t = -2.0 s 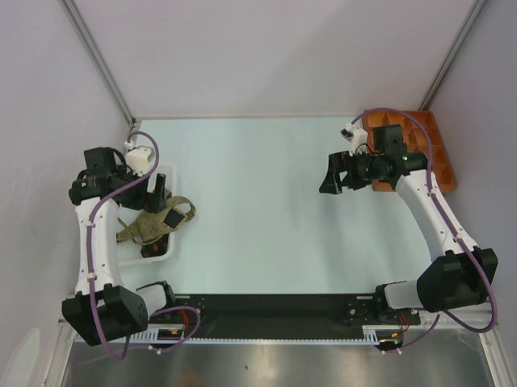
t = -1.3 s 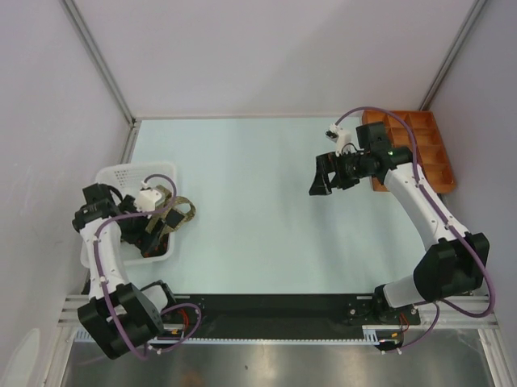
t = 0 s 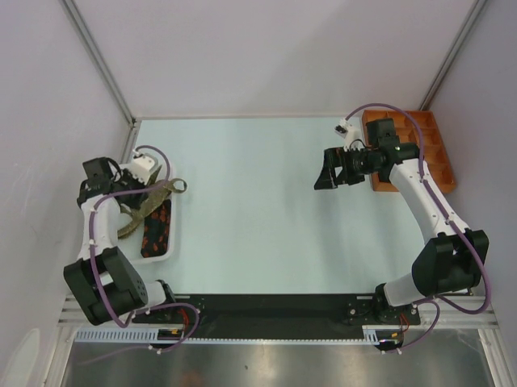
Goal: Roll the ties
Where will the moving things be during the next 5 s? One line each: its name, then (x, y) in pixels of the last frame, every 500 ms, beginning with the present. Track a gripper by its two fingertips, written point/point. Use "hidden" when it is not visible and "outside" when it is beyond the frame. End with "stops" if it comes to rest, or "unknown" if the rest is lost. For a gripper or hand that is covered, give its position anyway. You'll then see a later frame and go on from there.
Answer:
olive patterned tie: (150, 203) (150, 159) (239, 136) (268, 186) (302, 229) (302, 234) (302, 235) (302, 235) (302, 235) (299, 232) (262, 231)
robot's left gripper: (147, 196)/(147, 196) (151, 126)/(151, 126) (235, 103)/(235, 103) (275, 143)/(275, 143) (262, 196)/(272, 220) (259, 215)/(259, 238) (280, 232)/(274, 247) (259, 231)/(258, 232) (283, 237)/(277, 250) (276, 242)/(276, 242) (230, 214)/(230, 214)
robot's right gripper: (315, 187)/(334, 182) (316, 184)/(334, 181) (324, 178)/(341, 176) (338, 172)/(355, 173) (357, 182)/(374, 187) (322, 216)/(335, 213) (314, 226)/(325, 223) (325, 236)/(325, 236) (325, 236)/(325, 236) (327, 235)/(327, 235) (329, 232)/(329, 232)

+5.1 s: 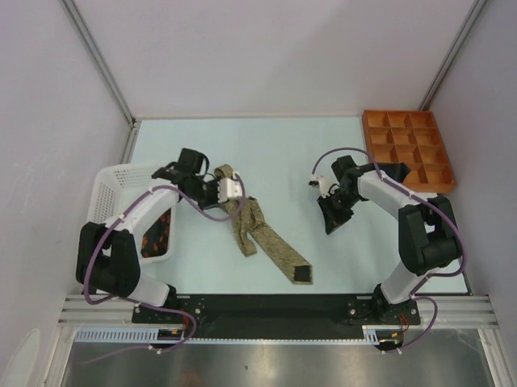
olive patterned tie: (258, 231) (256, 231) (256, 231) (256, 231) (255, 228) (256, 227) (277, 226) (317, 226) (317, 226) (319, 226) (323, 229)
robot's left gripper: (224, 204)/(224, 207) (222, 205)/(225, 226) (238, 234)/(237, 260) (236, 238)/(236, 238) (215, 173)/(215, 173) (214, 168)/(214, 169) (219, 179)/(219, 180) (211, 169)/(224, 186) (230, 177)/(239, 194) (233, 201)/(236, 205) (257, 238)/(256, 249)
robot's right gripper: (327, 233)/(327, 233) (294, 246)/(298, 242) (280, 264)/(287, 256) (287, 258)/(288, 256) (307, 235)/(317, 225) (269, 254)/(276, 241) (314, 243)/(314, 243) (364, 240)/(365, 233) (324, 213)/(327, 209) (319, 225)/(321, 223) (320, 224)/(321, 223)

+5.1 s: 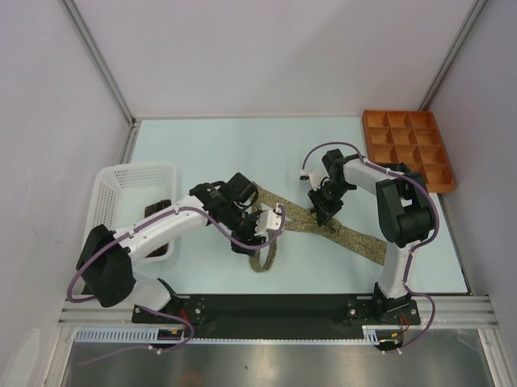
olive patterned tie: (324, 230) (324, 230) (323, 228) (323, 224) (326, 226) (326, 226) (326, 226) (326, 226) (326, 226) (327, 226) (333, 223)
robot's left gripper: (257, 240)/(255, 254) (260, 213)/(261, 228) (260, 227)/(260, 227) (207, 132)/(218, 141) (234, 154)/(244, 170) (245, 172)/(253, 188) (242, 175)/(250, 190) (241, 160)/(251, 179) (217, 151)/(231, 165) (217, 158)/(231, 166) (224, 170)/(224, 171)
robot's right gripper: (320, 224)/(321, 223) (320, 225)/(321, 224) (320, 225)/(321, 224) (320, 225)/(322, 224) (329, 213)/(336, 209) (331, 219)/(339, 214) (364, 234)/(374, 230) (378, 247)/(391, 240) (386, 246)/(386, 246) (387, 246)/(387, 246) (398, 242)/(398, 242)

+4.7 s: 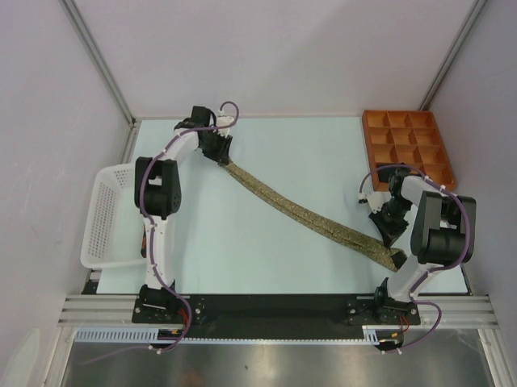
olive patterned tie: (327, 227) (338, 221) (344, 222) (346, 223) (346, 223) (346, 223) (346, 223) (347, 223) stops
robot's left gripper: (222, 161)/(228, 163) (223, 181)/(223, 181) (220, 211)/(221, 211) (215, 200)/(232, 205) (250, 206)/(251, 230) (257, 210)/(256, 221) (239, 195)/(242, 215) (213, 197)/(213, 219) (213, 202)/(213, 212) (233, 204)/(233, 210) (243, 207)/(243, 212)
robot's right gripper: (388, 246)/(388, 246) (408, 233)/(408, 233) (423, 223)/(423, 223) (407, 210)/(415, 196) (335, 203)/(341, 195) (304, 208)/(310, 202) (293, 211)/(299, 206) (275, 205)/(278, 204) (269, 207)/(272, 208) (259, 204)/(263, 206) (246, 206)/(251, 209)

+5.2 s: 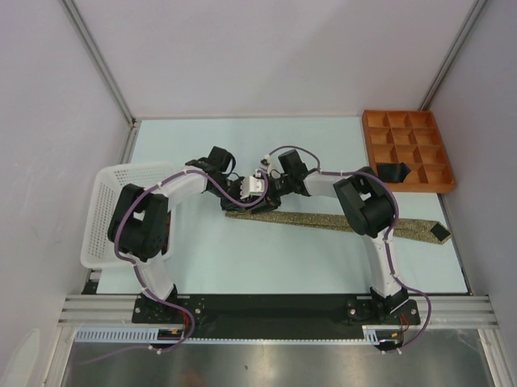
robot's left gripper: (244, 206)/(244, 211) (245, 207)/(245, 213) (232, 198)/(232, 216) (230, 209)/(230, 215) (249, 209)/(249, 213) (253, 214)/(252, 219) (252, 214)/(252, 219) (249, 208)/(248, 222) (243, 208)/(242, 226) (245, 216)/(245, 220) (234, 214)/(234, 218)
robot's right gripper: (246, 210)/(251, 213) (246, 209)/(247, 210) (249, 213)/(249, 213) (252, 216)/(252, 216) (253, 217)/(253, 217) (256, 215)/(260, 216) (252, 214)/(256, 216) (254, 218)/(254, 218) (257, 218)/(257, 218) (259, 218)/(259, 218) (250, 215)/(250, 215)

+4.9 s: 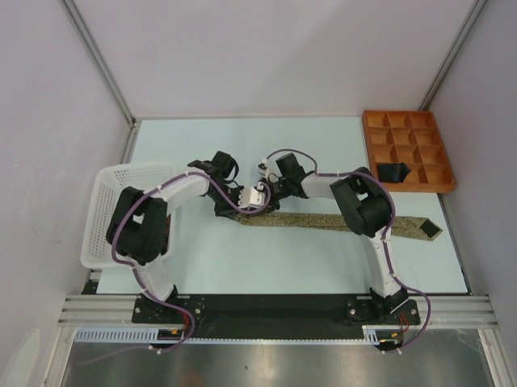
robot's left gripper: (234, 215)/(233, 218) (238, 203)/(237, 218) (242, 211)/(242, 220) (250, 208)/(250, 214) (255, 214)/(255, 220) stops
robot's right gripper: (249, 215)/(249, 215) (257, 217)/(257, 217) (257, 218)/(257, 218) (255, 213)/(255, 213) (257, 216)/(257, 216) (266, 212)/(271, 214) (281, 226)/(282, 226) (281, 216)/(286, 217) (285, 226)/(293, 224) (293, 227)/(293, 227) (292, 214)/(292, 214)

